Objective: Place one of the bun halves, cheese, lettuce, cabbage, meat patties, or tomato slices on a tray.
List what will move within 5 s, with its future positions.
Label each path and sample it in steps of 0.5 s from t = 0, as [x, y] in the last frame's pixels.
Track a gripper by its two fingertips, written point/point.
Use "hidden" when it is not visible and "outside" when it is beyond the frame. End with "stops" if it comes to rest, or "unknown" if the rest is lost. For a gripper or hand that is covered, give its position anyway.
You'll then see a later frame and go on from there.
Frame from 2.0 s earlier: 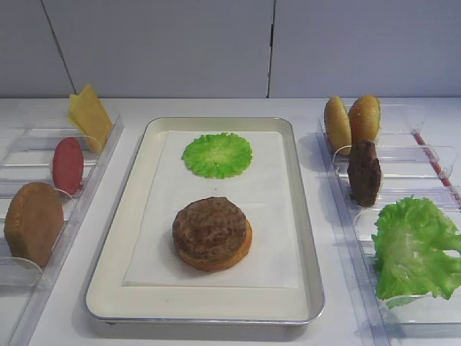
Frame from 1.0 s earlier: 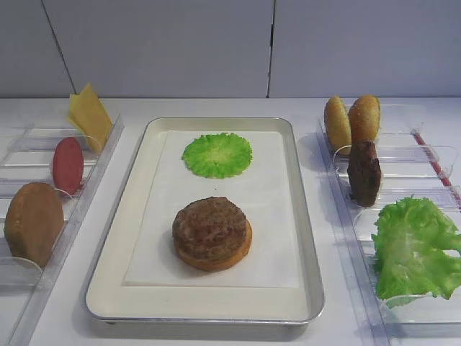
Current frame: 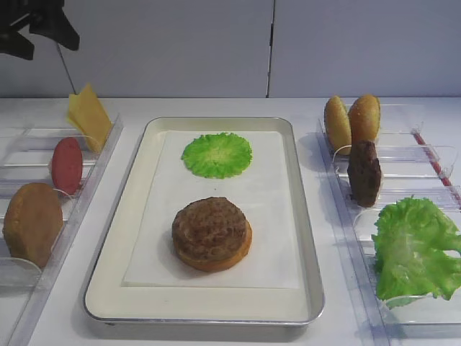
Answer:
yellow cheese slice: [91, 118] [91, 118] [91, 118] [90, 118] [91, 118] [93, 116] [89, 105] [86, 75] [126, 110] [194, 160] [198, 191]
robot's left gripper: [37, 51]/[70, 44] [77, 84]/[105, 78] [83, 92]/[109, 86] [92, 102]/[116, 96] [97, 101]/[113, 98] [97, 103]/[97, 103] [91, 90]/[91, 90] [77, 48]/[77, 48] [114, 84]/[114, 84] [187, 139]/[187, 139] [189, 171]/[189, 171]

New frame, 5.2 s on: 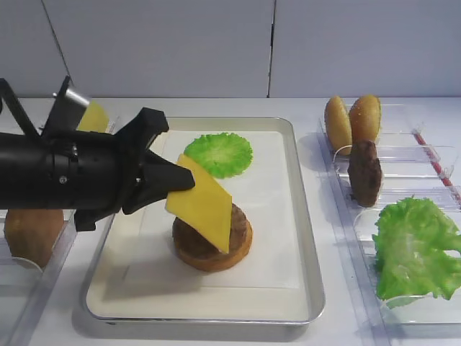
yellow cheese slice: [200, 203] [212, 211] [220, 217] [217, 215] [215, 216] [214, 220] [206, 214] [206, 217] [206, 215] [207, 214] [207, 218]
robot's left gripper: [190, 179]/[190, 179] [207, 182]/[207, 182] [210, 197]/[210, 197] [207, 197]/[207, 197] [202, 201]/[202, 201] [202, 204]/[202, 204] [193, 199]/[193, 199] [194, 206]/[194, 206] [194, 199]/[194, 199] [195, 199]/[197, 198] [186, 201]/[208, 198]

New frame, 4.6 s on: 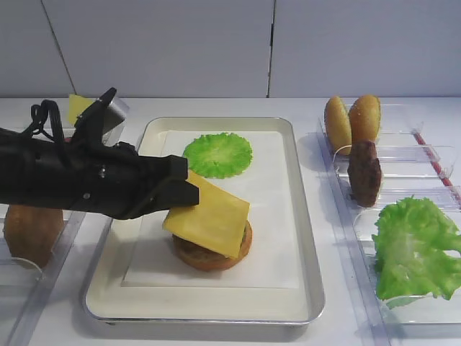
robot's left gripper: [194, 200]/[198, 198] [185, 200]/[209, 199] [175, 190]/[198, 204] [167, 171]/[188, 192] [150, 123]/[167, 152] [87, 48]/[115, 79] [93, 38]/[125, 68] [94, 38]/[126, 67] [92, 44]/[126, 68] [94, 45]/[128, 68] [129, 88]/[157, 110]

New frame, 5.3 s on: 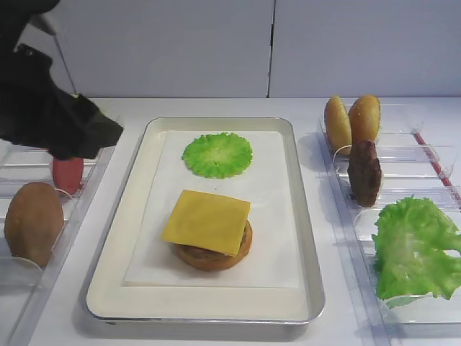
robot's left gripper: [89, 112]/[120, 132] outside/[7, 152] outside stops

